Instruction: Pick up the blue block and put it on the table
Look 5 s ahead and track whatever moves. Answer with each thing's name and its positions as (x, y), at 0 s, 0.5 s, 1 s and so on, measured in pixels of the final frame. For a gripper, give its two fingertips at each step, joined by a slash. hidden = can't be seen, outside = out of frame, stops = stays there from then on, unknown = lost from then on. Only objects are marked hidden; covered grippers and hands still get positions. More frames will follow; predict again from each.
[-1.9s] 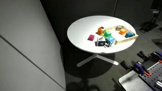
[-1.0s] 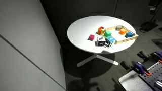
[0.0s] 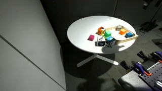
gripper: (156, 7)/(145, 10) (151, 12)/(141, 14) (150, 13)/(141, 15) (150, 15)/(141, 17) (149, 21)/(139, 23) (143, 25)/(135, 26) (141, 28)/(133, 29) (139, 31)/(131, 32) (137, 32)/(130, 34) (136, 32)/(128, 34) (136, 33)/(128, 34)

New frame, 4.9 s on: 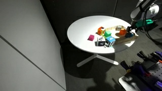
blue block: (129, 35) (129, 35) (129, 35) (129, 35) (129, 35) (129, 34) (128, 33) (131, 30) (135, 28) (138, 28) (139, 30)
gripper: (136, 33)/(128, 34) (135, 33)/(128, 34) (135, 33)/(127, 35) (133, 33)/(127, 35) (132, 33)/(127, 34) (131, 32)/(127, 33) (131, 31)/(126, 32) (133, 28)/(129, 29) (138, 25)/(133, 26) (141, 26)/(136, 27) (142, 28)/(137, 29)

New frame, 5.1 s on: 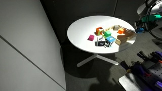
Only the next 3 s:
blue block: (139, 30) (140, 30) (139, 30) (135, 31) stops
gripper: (143, 28)/(137, 29) (144, 28)/(138, 29) (141, 27)/(136, 28) (140, 28)/(133, 29) (139, 27)/(131, 28) (135, 26)/(128, 27) (136, 26)/(128, 28)

